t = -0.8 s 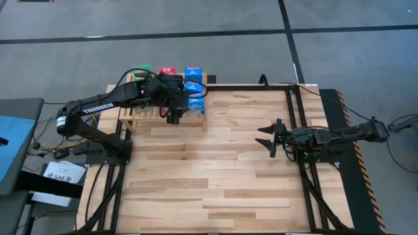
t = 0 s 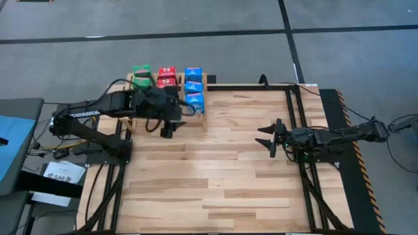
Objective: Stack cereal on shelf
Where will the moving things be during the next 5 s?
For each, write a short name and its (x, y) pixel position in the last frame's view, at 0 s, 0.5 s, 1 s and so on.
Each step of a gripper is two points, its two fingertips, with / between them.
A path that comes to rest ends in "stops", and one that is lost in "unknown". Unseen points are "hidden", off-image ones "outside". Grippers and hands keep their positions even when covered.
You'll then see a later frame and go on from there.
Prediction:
robot's left gripper: (188, 104)/(187, 119) (193, 111)/(192, 126) (192, 107)/(192, 121) (189, 106)/(190, 120) (182, 113)/(183, 128) (168, 131)/(168, 146) (161, 149)/(155, 163) (161, 148)/(157, 162) stops

